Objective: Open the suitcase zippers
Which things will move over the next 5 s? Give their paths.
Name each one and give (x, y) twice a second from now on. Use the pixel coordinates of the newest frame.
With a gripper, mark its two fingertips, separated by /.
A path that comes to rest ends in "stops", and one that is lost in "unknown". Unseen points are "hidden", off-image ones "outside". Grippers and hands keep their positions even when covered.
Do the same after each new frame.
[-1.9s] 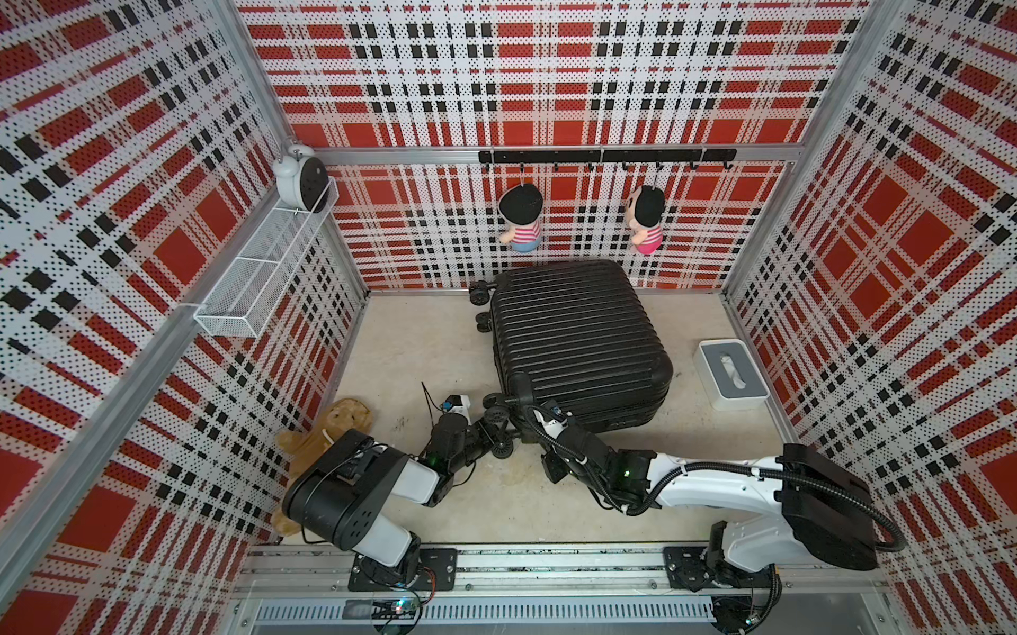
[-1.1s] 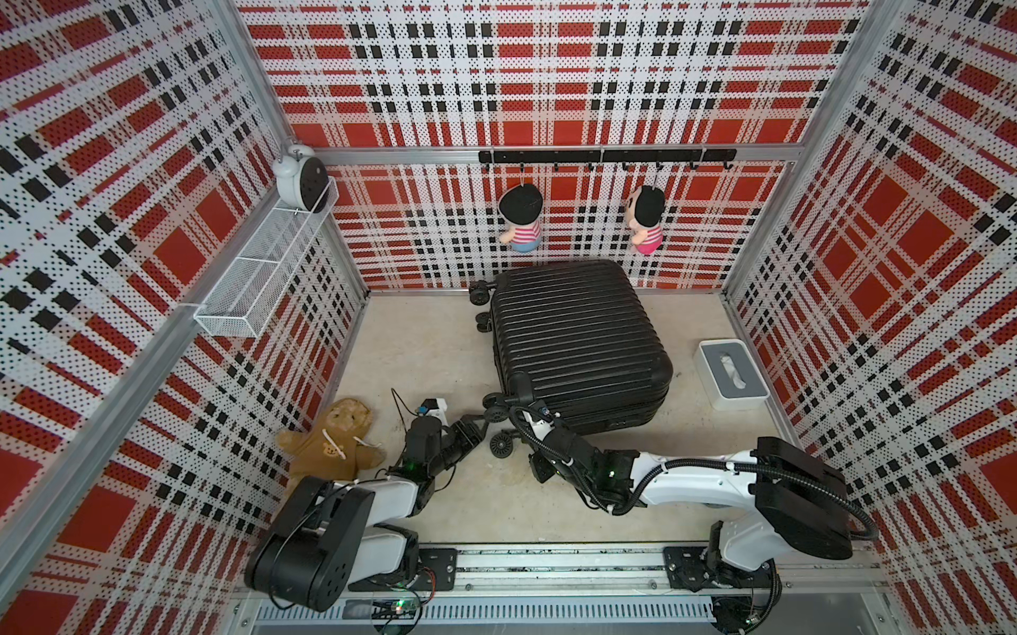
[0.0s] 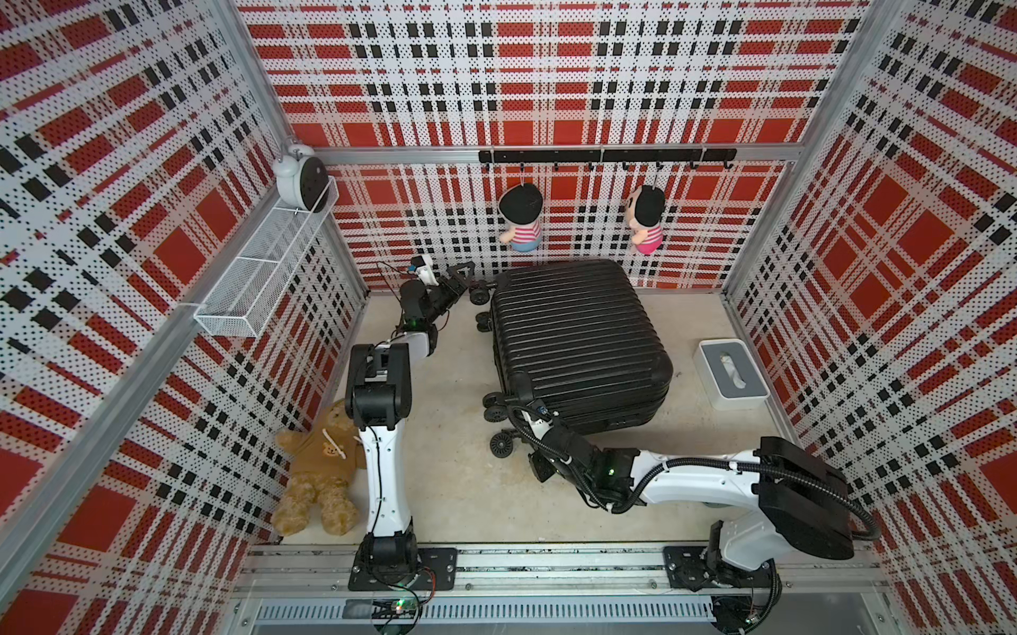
robot's left gripper: (466, 276)/(474, 264) (475, 282)/(483, 274) (476, 317)/(484, 308) (489, 376)/(498, 368) (509, 443)/(521, 436) (548, 447)/(556, 442) (562, 446)/(571, 442) (559, 446)/(568, 442) (552, 449)/(562, 444) (532, 460)/(545, 452) (522, 445)/(540, 444)
robot's right gripper: (527, 440)/(528, 439) (531, 439)/(533, 439) (554, 445)/(555, 444) (542, 447)/(543, 446) (541, 445)/(542, 444) (568, 441)/(569, 440) (575, 443)/(576, 443) (557, 440)/(559, 440) (540, 442)/(549, 439) (539, 456)/(562, 438) (577, 392)/(597, 386)

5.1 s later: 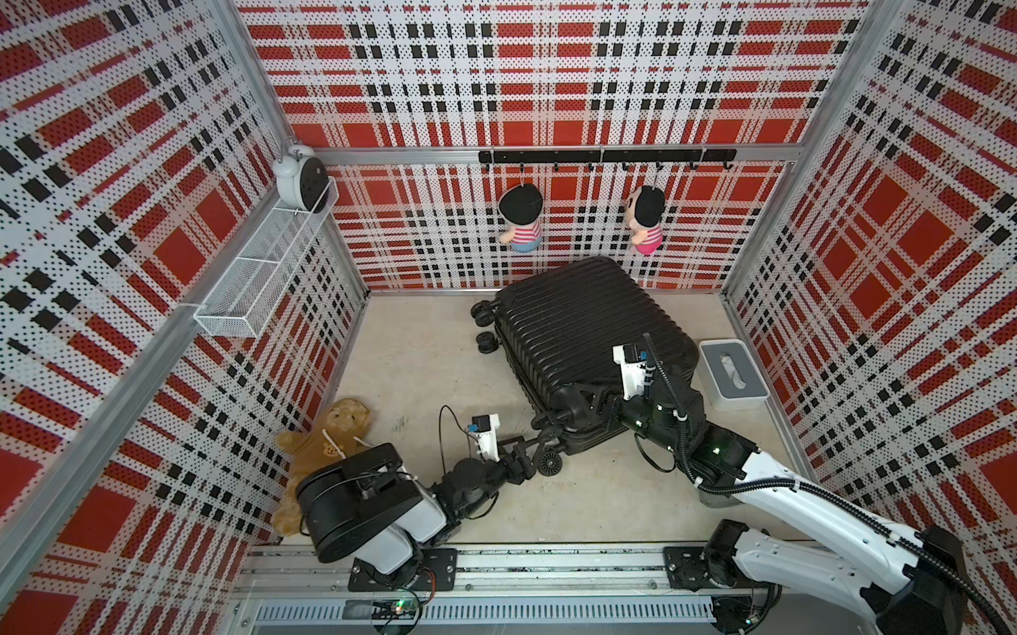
robot's left gripper: (523, 438)/(543, 440) (535, 433)/(555, 440) (539, 430)/(560, 442) (546, 433)/(553, 437) (542, 430)/(543, 431) (520, 411)/(534, 415) (494, 389)/(520, 388) (490, 370)/(518, 365) (477, 359)/(505, 351) (509, 320)/(541, 316) (498, 292)/(528, 287)
robot's right gripper: (574, 387)/(594, 382) (575, 382)/(593, 378) (575, 385)/(592, 381) (572, 382)/(589, 379) (569, 380)/(586, 377) (571, 379)/(589, 375) (661, 333)/(692, 341) (674, 352)/(692, 368) (620, 390)/(631, 398) (681, 343)/(694, 364) (686, 340)/(681, 371)

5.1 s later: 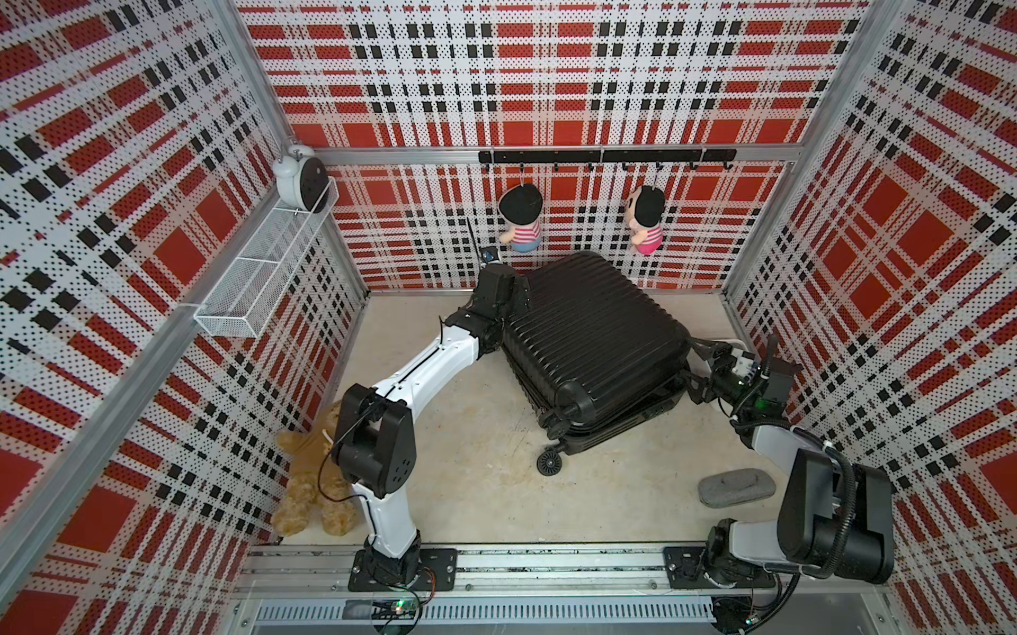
black hard-shell suitcase: (585, 349) (585, 349) (582, 349) (566, 353) (552, 346) (532, 344) (507, 355) (494, 360) (494, 360) (496, 358) (504, 348)
robot's left gripper: (494, 288)/(524, 282) (490, 249)/(518, 244) (490, 265)/(516, 262) (472, 270)/(498, 265) (469, 262)/(496, 256) (422, 259)/(455, 248) (312, 301)/(345, 275) (304, 308)/(335, 281) (307, 305)/(337, 279) (309, 304)/(339, 278) (319, 302)/(348, 277)
robot's right gripper: (688, 340)/(681, 372) (695, 332)/(689, 370) (675, 318)/(669, 352) (647, 310)/(636, 333) (620, 307)/(621, 317) (538, 333)/(546, 319) (455, 371)/(467, 346) (521, 344)/(541, 328) (620, 342)/(653, 345) (631, 356)/(649, 355) (655, 374)/(658, 374)

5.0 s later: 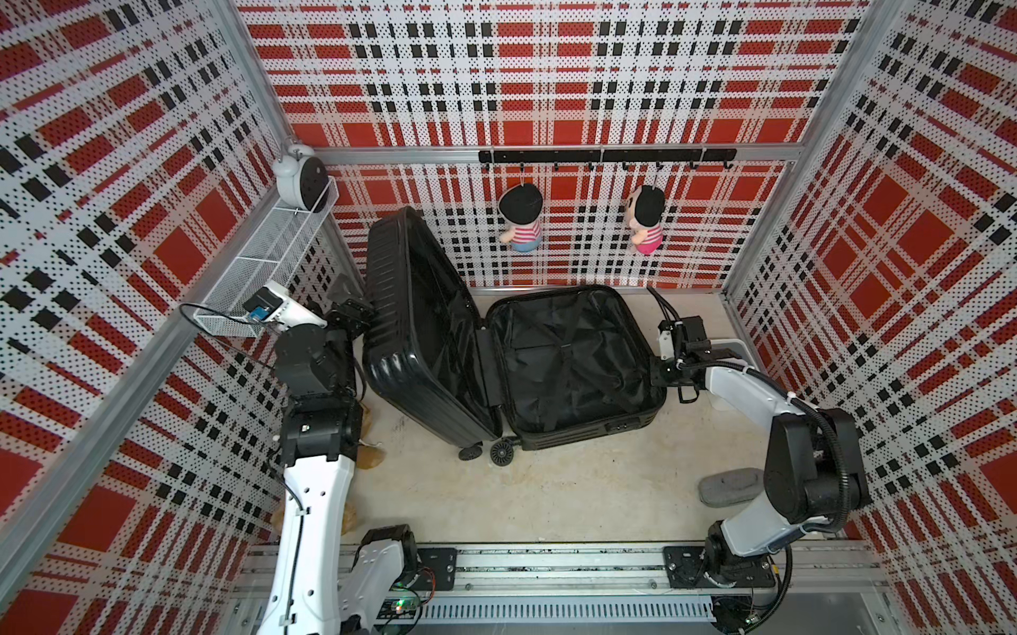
black hard-shell suitcase: (504, 348) (536, 340) (540, 340) (537, 340) (534, 341) (537, 342) (529, 346) stops
robot's left gripper: (319, 302)/(348, 277) (363, 291)/(392, 270) (366, 291)/(395, 270) (355, 297)/(383, 274) (343, 309)/(372, 285) (343, 311)/(371, 287) (302, 344)/(342, 311) (288, 337)/(330, 301) (320, 322)/(366, 292) (396, 354)/(442, 337) (361, 348)/(403, 323)
robot's right gripper: (655, 374)/(658, 374) (686, 381)/(689, 382) (658, 347)/(688, 353) (536, 359)/(563, 359) (522, 365)/(533, 366) (537, 362)/(543, 363) (534, 361)/(544, 364) (530, 360)/(562, 369) (538, 354)/(571, 351) (590, 358)/(629, 341) (656, 355)/(698, 354)

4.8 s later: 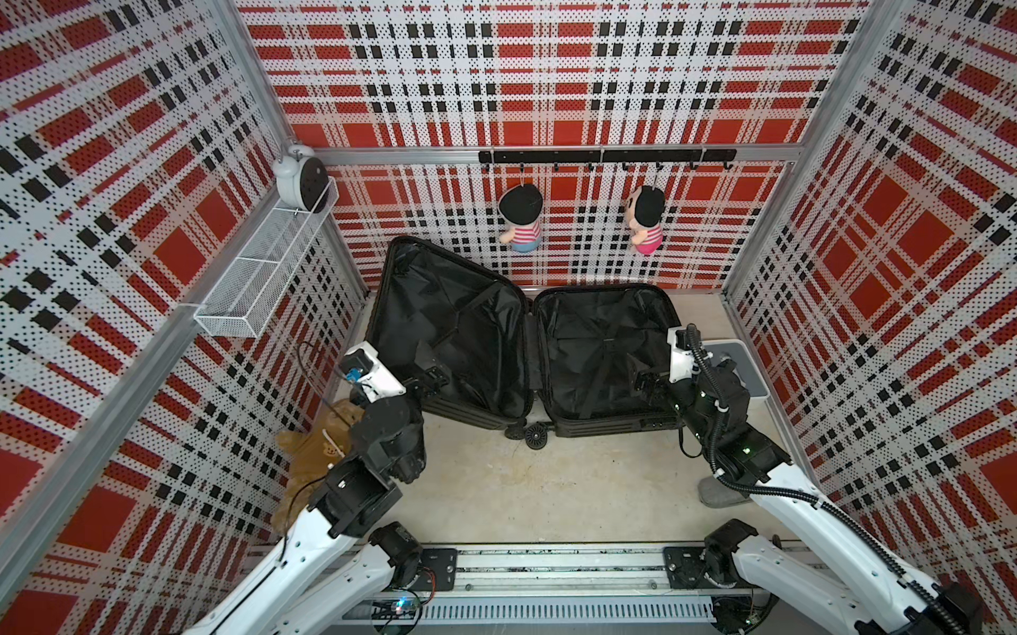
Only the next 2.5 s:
black hard-shell suitcase: (528, 346) (523, 345) (516, 337) (511, 323) stops
robot's left gripper: (378, 362)/(425, 340) (361, 355)/(401, 332) (368, 354)/(410, 338) (380, 340)/(422, 330) (383, 361)/(425, 350) (390, 378)/(431, 371)
robot's right gripper: (630, 355)/(672, 348) (694, 364)/(734, 374) (688, 359)/(726, 368) (668, 364)/(707, 367) stops

